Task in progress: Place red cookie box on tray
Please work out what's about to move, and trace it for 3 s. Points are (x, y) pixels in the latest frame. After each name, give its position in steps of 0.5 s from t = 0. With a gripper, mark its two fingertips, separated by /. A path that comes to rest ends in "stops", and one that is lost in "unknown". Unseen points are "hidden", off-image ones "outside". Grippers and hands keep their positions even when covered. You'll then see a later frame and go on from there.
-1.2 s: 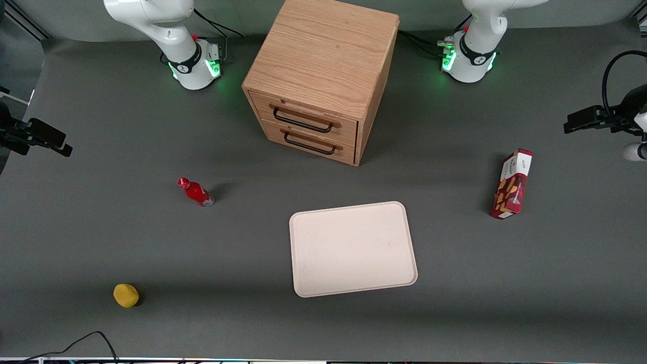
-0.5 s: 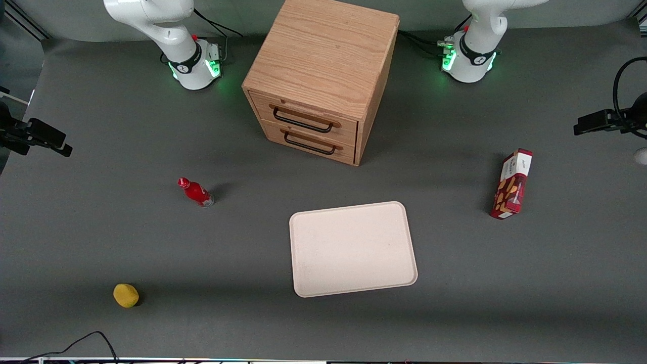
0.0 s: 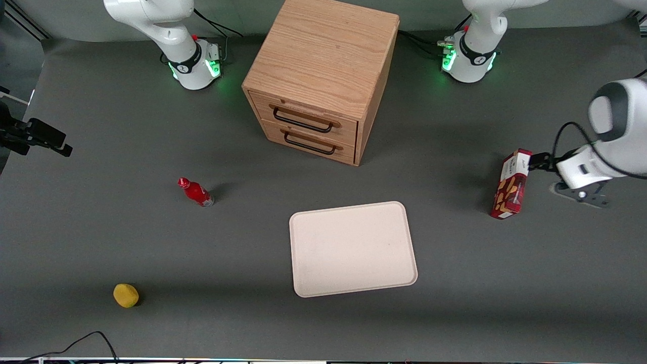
red cookie box: (512, 184) (519, 185) (526, 186) (505, 185) (447, 182) (402, 230) (400, 232)
right gripper: (526, 166)/(526, 158) (527, 174)/(527, 166) (529, 182)/(529, 173) (504, 185)/(506, 177) (445, 182)/(450, 175) (389, 226)/(395, 220) (400, 227)/(404, 219)

